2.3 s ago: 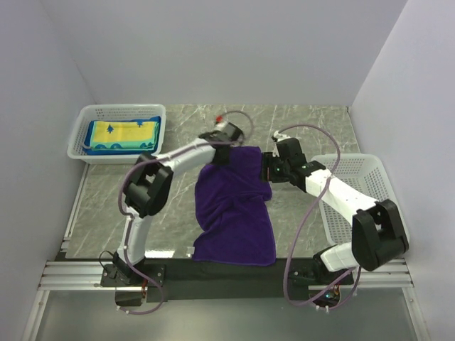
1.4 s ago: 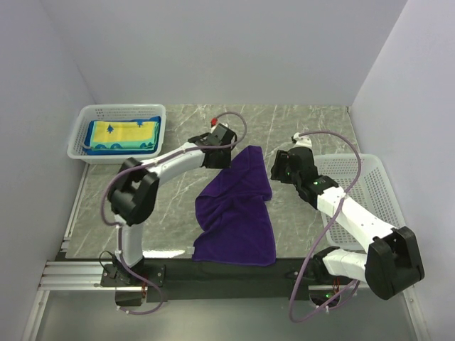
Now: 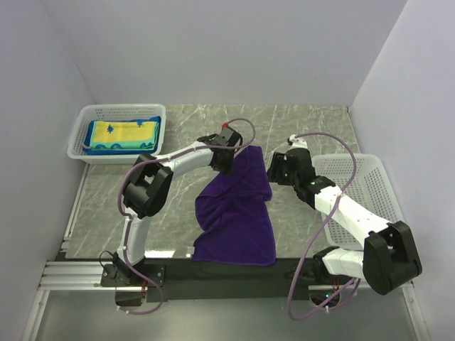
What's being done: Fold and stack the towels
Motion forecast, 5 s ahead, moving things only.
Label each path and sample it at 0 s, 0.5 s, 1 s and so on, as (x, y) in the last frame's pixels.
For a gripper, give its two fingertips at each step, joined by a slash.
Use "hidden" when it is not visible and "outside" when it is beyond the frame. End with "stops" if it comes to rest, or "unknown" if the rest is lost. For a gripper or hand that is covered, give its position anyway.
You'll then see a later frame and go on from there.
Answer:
purple towel: (236, 210) (236, 210) (235, 207) (233, 207) (232, 206) (232, 205) (232, 205) (231, 199) (229, 182) (228, 163) (228, 169)
robot's left gripper: (224, 171)/(228, 172) (225, 174)/(225, 174) (210, 160)/(210, 160) (199, 147)/(199, 147) (198, 148)/(198, 148) (198, 148)/(198, 148) (198, 150)/(198, 150) (192, 140)/(192, 140) (192, 88)/(192, 88) (188, 96)/(188, 96) (185, 124)/(185, 124)
robot's right gripper: (268, 172)/(281, 173) (266, 173)/(279, 174) (262, 148)/(271, 149) (257, 146)/(264, 145) (254, 149)/(262, 147) (254, 149)/(259, 148) (255, 150)/(255, 150) (257, 145)/(257, 145) (269, 90)/(269, 90) (265, 100)/(265, 100) (266, 128)/(266, 128)

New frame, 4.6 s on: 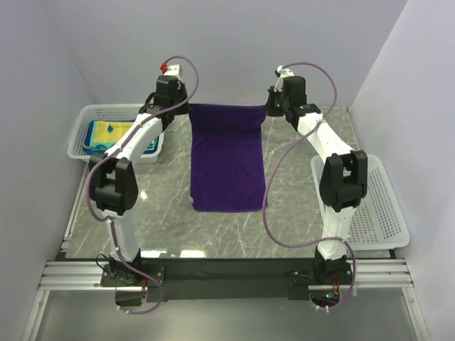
purple towel: (227, 158) (228, 172) (228, 177) (229, 179) (229, 181) (229, 182) (230, 183) stops
robot's left gripper: (188, 105)/(188, 105) (185, 138)/(185, 138) (185, 171)/(185, 171) (188, 198)/(188, 198) (188, 199)/(188, 199) (188, 176)/(188, 176) (189, 205)/(189, 205) (190, 209)/(190, 209) (189, 208)/(189, 208) stops
robot's right gripper: (265, 108)/(265, 108) (265, 141)/(265, 141) (266, 170)/(266, 170) (266, 191)/(266, 191) (265, 193)/(265, 193) (271, 171)/(271, 171) (270, 200)/(270, 200) (269, 203)/(269, 203) (268, 200)/(268, 200) (266, 211)/(268, 211) (259, 208)/(270, 208)

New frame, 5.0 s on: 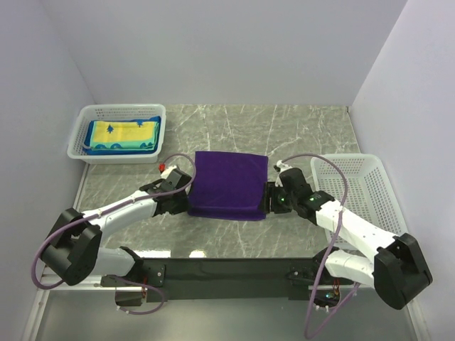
robot's left gripper: (186, 208)/(187, 208) (176, 210)/(189, 206) (170, 206)/(190, 199) (170, 208)/(190, 201) (183, 203)/(195, 199) (191, 211)/(197, 209) (192, 212)/(197, 210) (188, 221)/(194, 218) (183, 200)/(196, 193) (193, 175)/(200, 172) (192, 172)/(197, 169)
robot's right gripper: (258, 207)/(270, 207) (245, 213)/(258, 208) (228, 218)/(239, 209) (228, 234)/(236, 225) (240, 212)/(245, 210) (251, 214)/(255, 214) (254, 219)/(255, 219) (260, 219)/(262, 220) (257, 188)/(264, 189) (249, 169)/(255, 171) (260, 158)/(265, 161)

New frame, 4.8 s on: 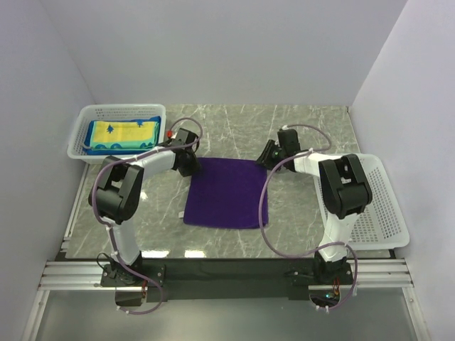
purple towel: (227, 194) (230, 190) (230, 190) (231, 194) (231, 197) (230, 206) stops
robot's left gripper: (192, 174)/(198, 171) (189, 171)/(196, 167) (184, 167)/(199, 159) (191, 199)/(205, 196) (190, 210)/(202, 207) (185, 227)/(203, 221) (168, 180)/(192, 177) (167, 185)/(191, 186) (164, 186)/(188, 188) (170, 180)/(193, 182) (187, 166)/(200, 169)
robot's right gripper: (256, 163)/(262, 165) (261, 156)/(266, 160) (251, 158)/(259, 160) (253, 203)/(260, 202) (255, 218)/(261, 217) (260, 222)/(269, 220) (264, 166)/(272, 164) (260, 166)/(267, 161) (260, 172)/(266, 168) (262, 172)/(262, 172) (262, 172)/(262, 172)

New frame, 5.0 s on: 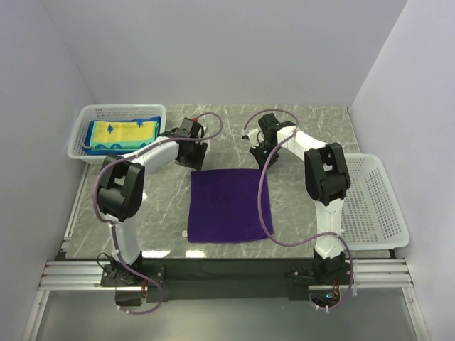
purple towel: (230, 206) (230, 206) (230, 206) (230, 206) (229, 205) (228, 203) (232, 191) (233, 180) (233, 187) (233, 193) (233, 195)
robot's left gripper: (188, 166)/(200, 169) (192, 168)/(201, 171) (192, 173)/(198, 175) (191, 171)/(197, 173) (191, 170)/(194, 171) (193, 169)/(194, 170) (194, 159)/(194, 159) (193, 145)/(193, 145) (194, 163)/(194, 163) (191, 181)/(192, 181) (193, 193)/(193, 193)
robot's right gripper: (262, 172)/(262, 172) (262, 172)/(262, 172) (262, 172)/(262, 172) (262, 172)/(262, 172) (262, 172)/(262, 172) (263, 171)/(263, 171) (266, 153)/(266, 153) (271, 147)/(271, 147) (274, 163)/(274, 163) (274, 181)/(274, 181) (275, 189)/(275, 189)

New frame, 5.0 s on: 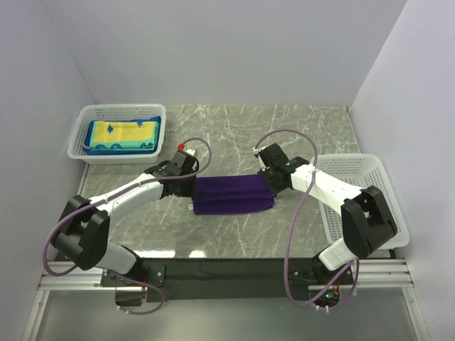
robot's left gripper: (193, 193)/(193, 193) (192, 198)/(193, 198) (180, 198)/(195, 198) (197, 185)/(210, 183) (203, 213)/(208, 212) (201, 216)/(206, 215) (199, 208)/(211, 203) (189, 213)/(200, 208) (182, 215)/(195, 208) (143, 186)/(163, 172) (133, 191)/(153, 177)
robot's right gripper: (275, 189)/(275, 189) (274, 193)/(274, 193) (270, 201)/(279, 195) (253, 184)/(264, 182) (254, 206)/(261, 206) (261, 207)/(266, 210) (261, 185)/(265, 187) (257, 184)/(261, 186) (262, 178)/(267, 180) (218, 185)/(235, 178) (186, 222)/(196, 211)

